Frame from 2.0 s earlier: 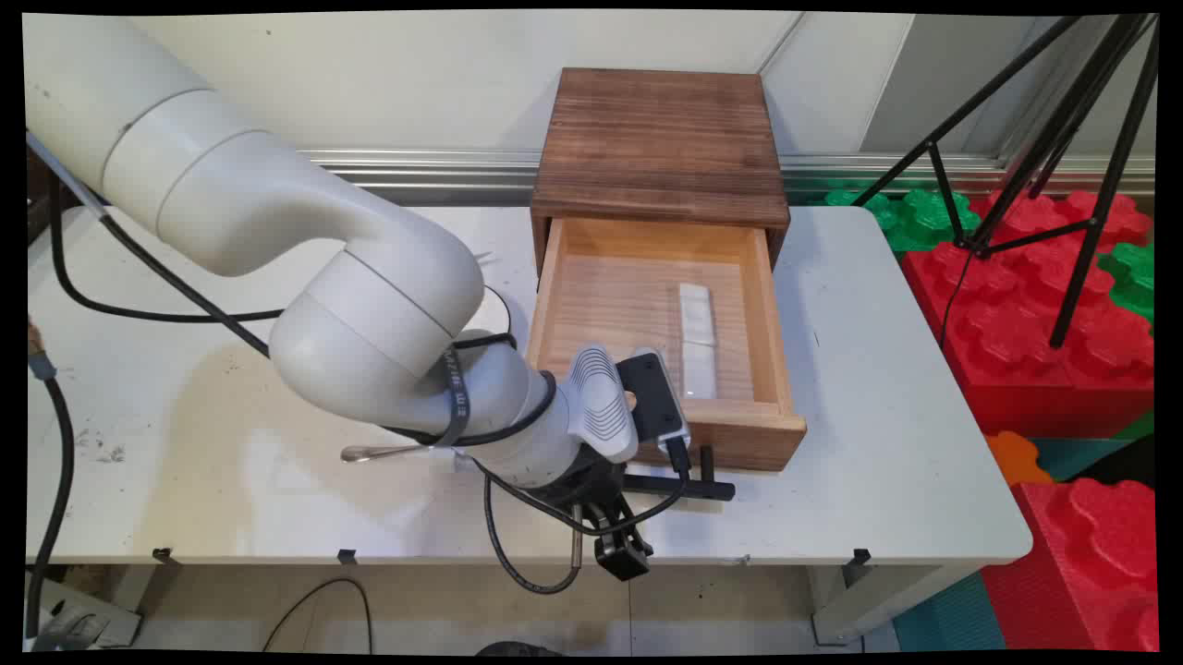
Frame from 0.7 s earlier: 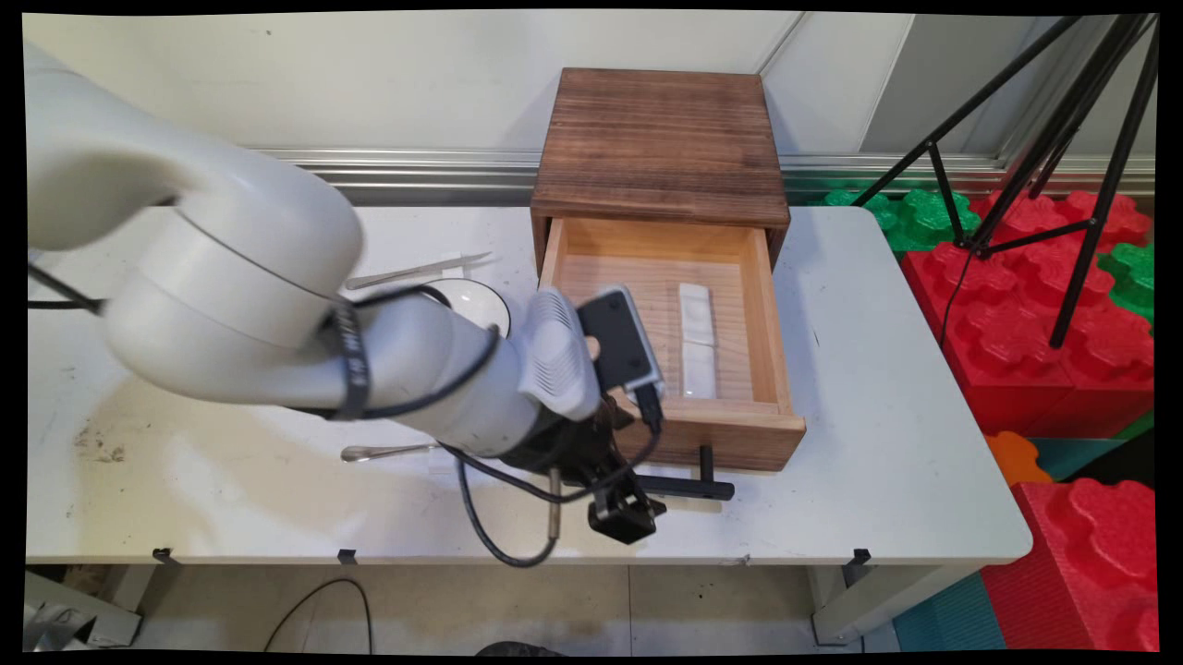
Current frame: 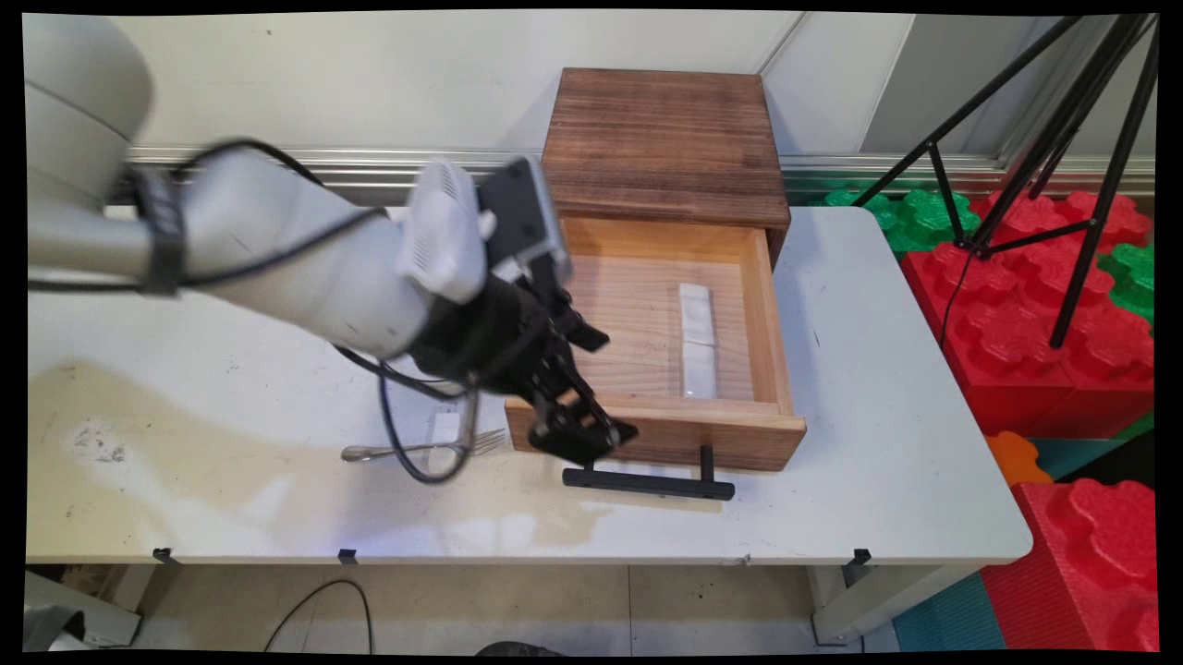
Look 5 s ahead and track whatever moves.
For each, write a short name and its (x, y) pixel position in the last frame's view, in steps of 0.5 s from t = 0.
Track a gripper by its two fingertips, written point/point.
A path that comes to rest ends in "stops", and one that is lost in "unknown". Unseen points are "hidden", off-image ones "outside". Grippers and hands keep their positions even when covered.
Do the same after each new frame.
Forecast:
black robot gripper: (634, 434)/(606, 340) (584, 372)/(563, 283) (507, 313)/(492, 234) (449, 262)/(434, 196) (421, 227)/(406, 168) (406, 213)/(391, 158) (400, 223)/(390, 171) (400, 237)/(394, 187) (408, 253)/(405, 206) (418, 268)/(418, 224) (425, 277)/(425, 236)

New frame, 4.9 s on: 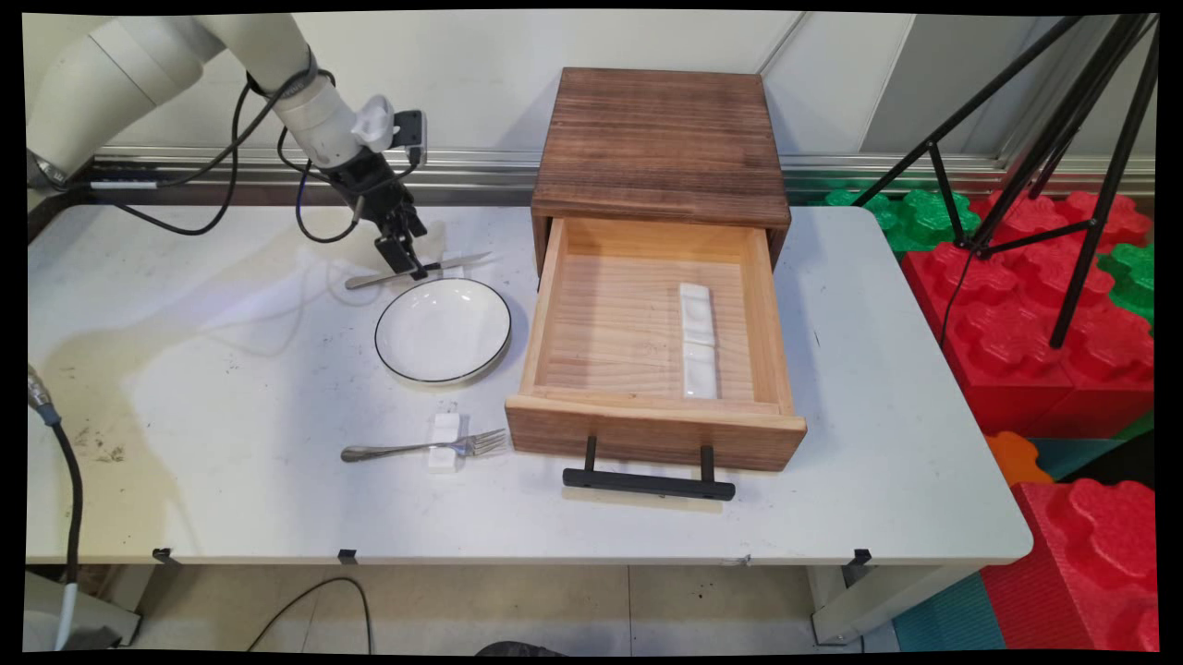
silver table knife: (420, 270) (420, 270) (407, 254) (393, 237) (377, 216) (388, 164) (416, 126) (462, 113) (513, 121) (571, 154) (623, 189)
black robot gripper: (423, 275)/(423, 233) (428, 280)/(430, 245) (418, 264)/(420, 236) (406, 245)/(408, 227) (392, 222)/(394, 212) (402, 173)/(403, 161) (429, 137)/(429, 124) (474, 124)/(474, 111) (524, 133)/(524, 120) (581, 166)/(581, 153) (631, 202)/(631, 189)

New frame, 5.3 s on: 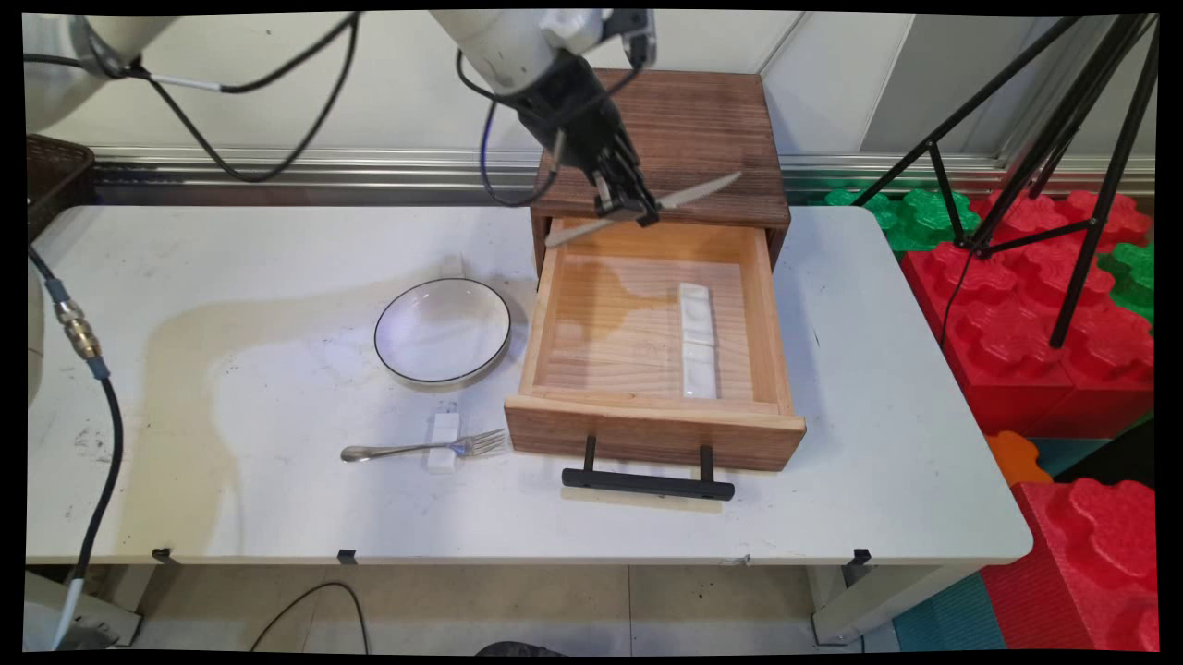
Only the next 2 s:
silver table knife: (645, 209) (656, 244) (654, 272) (653, 287) (655, 301)
black robot gripper: (653, 222)/(653, 209) (665, 255)/(665, 242) (662, 283)/(662, 270) (660, 298)/(660, 285) (663, 312)/(663, 299)

